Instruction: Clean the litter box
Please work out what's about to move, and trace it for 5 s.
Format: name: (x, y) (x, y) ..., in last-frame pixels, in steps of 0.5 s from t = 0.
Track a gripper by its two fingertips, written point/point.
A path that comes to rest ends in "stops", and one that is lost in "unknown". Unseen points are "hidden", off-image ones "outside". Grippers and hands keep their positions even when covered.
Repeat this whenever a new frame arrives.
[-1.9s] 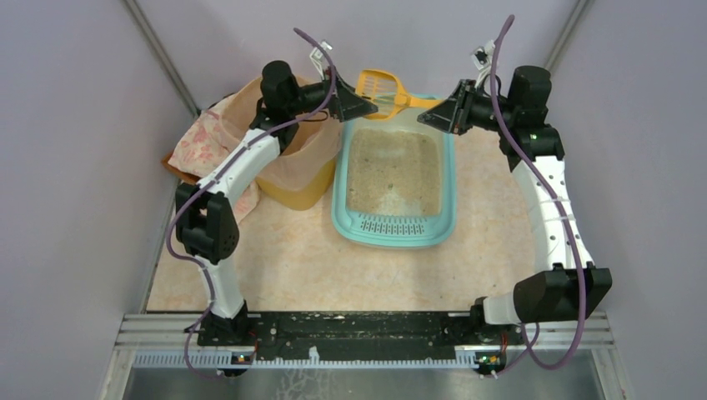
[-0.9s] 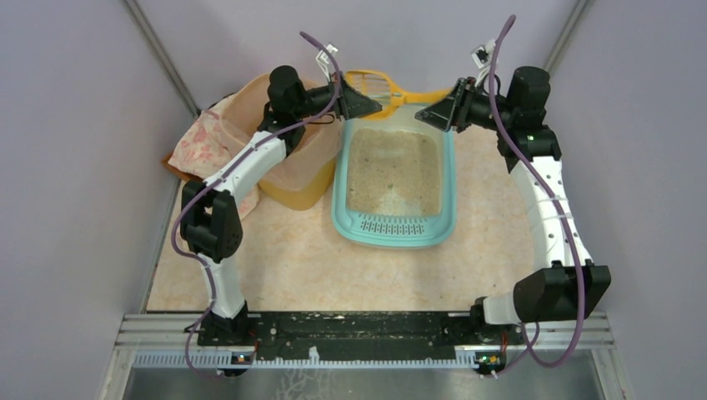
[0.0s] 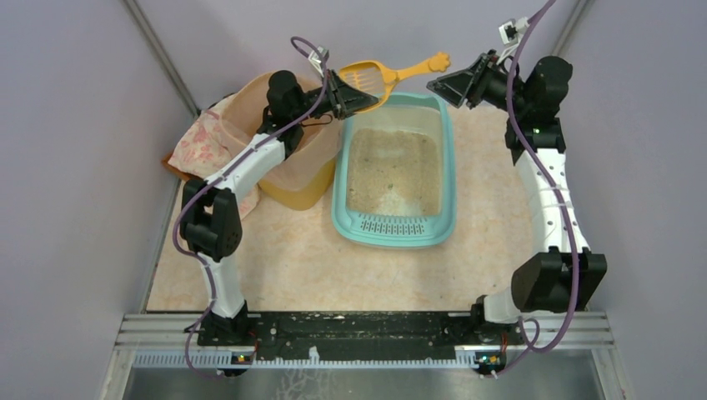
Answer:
yellow slotted litter scoop: (381, 81) (381, 81) (383, 83) (384, 84) (384, 84) (399, 74) (442, 84) (418, 147) (418, 175) (409, 177) (400, 181)
robot's left gripper: (377, 100)/(377, 100) (378, 101)/(378, 101) (380, 103)/(380, 103) (382, 105)/(382, 105) (383, 104)/(383, 104) (383, 109)/(384, 97) (377, 89)/(380, 85) (376, 80)/(378, 83) (372, 81)/(376, 84) (367, 80)/(370, 82) (365, 83)/(369, 84)
robot's right gripper: (429, 83)/(437, 79) (426, 67)/(433, 64) (424, 61)/(429, 58) (414, 67)/(418, 65) (414, 70)/(416, 69) (430, 58)/(431, 57) (470, 71)/(472, 72) (432, 131)/(435, 131) (429, 157)/(432, 157) (420, 157)/(423, 157) (410, 166)/(413, 166)

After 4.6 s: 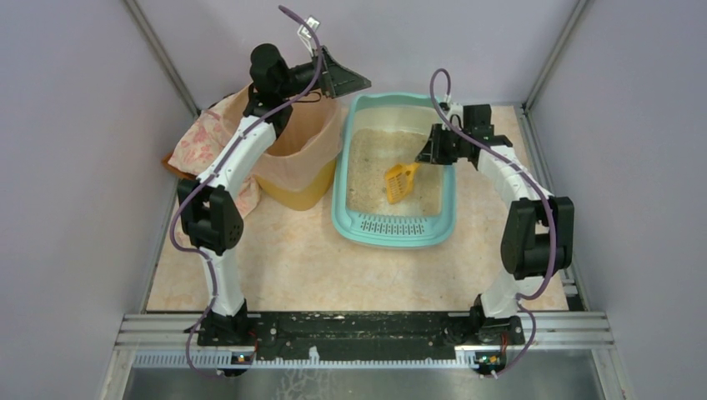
yellow slotted litter scoop: (407, 178) (397, 182) (388, 185) (382, 186) (381, 180) (390, 172) (404, 163) (416, 153) (416, 154) (411, 153) (408, 124)
robot's left gripper: (366, 80)/(370, 82) (364, 84)/(368, 85) (362, 88)/(365, 88) (361, 85)/(364, 86) (359, 84)/(363, 85) (360, 82)/(362, 83) (361, 83)/(363, 83) (359, 82)/(361, 82) (359, 82)/(361, 82) (357, 82)/(359, 81) (329, 75)/(332, 72)
robot's right gripper: (417, 160)/(420, 160) (405, 169)/(408, 169) (392, 177)/(394, 178) (387, 175)/(388, 176) (387, 165)/(389, 166) (405, 155)/(407, 156) (424, 139)/(426, 140) (445, 144)/(446, 145) (442, 142)/(443, 143) (440, 146)/(441, 148) (436, 133)/(438, 134)

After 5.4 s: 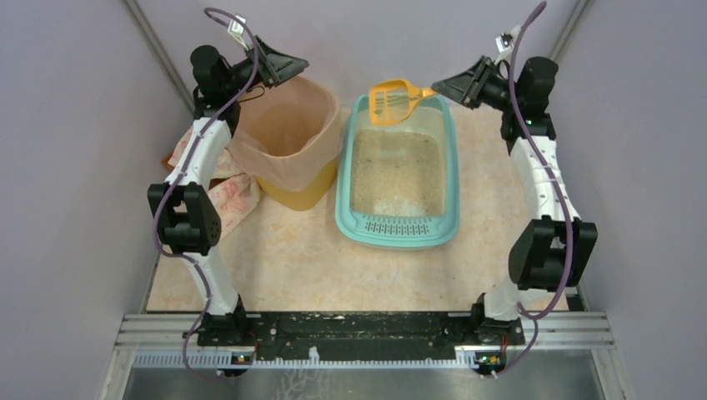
yellow slotted litter scoop: (405, 98) (362, 91) (334, 93) (348, 89) (399, 88) (406, 146) (396, 164) (394, 164) (401, 164) (403, 167) (401, 170)
robot's left gripper: (300, 67)/(306, 62) (296, 64)/(301, 59) (276, 53)/(283, 50) (275, 57)/(282, 54) (281, 59)/(287, 55) (288, 61)/(294, 57) (289, 67)/(296, 63) (285, 71)/(295, 64) (280, 73)/(292, 64) (279, 77)/(291, 68) (278, 79)/(290, 70)
robot's right gripper: (432, 86)/(434, 87) (385, 62)/(386, 63) (347, 76)/(349, 75) (356, 60)/(358, 59) (420, 75)/(423, 76) (423, 135)/(426, 136) (408, 148)/(411, 149) (389, 150)/(412, 156) (405, 131)/(432, 135) (429, 127)/(458, 133) (441, 122)/(469, 130)

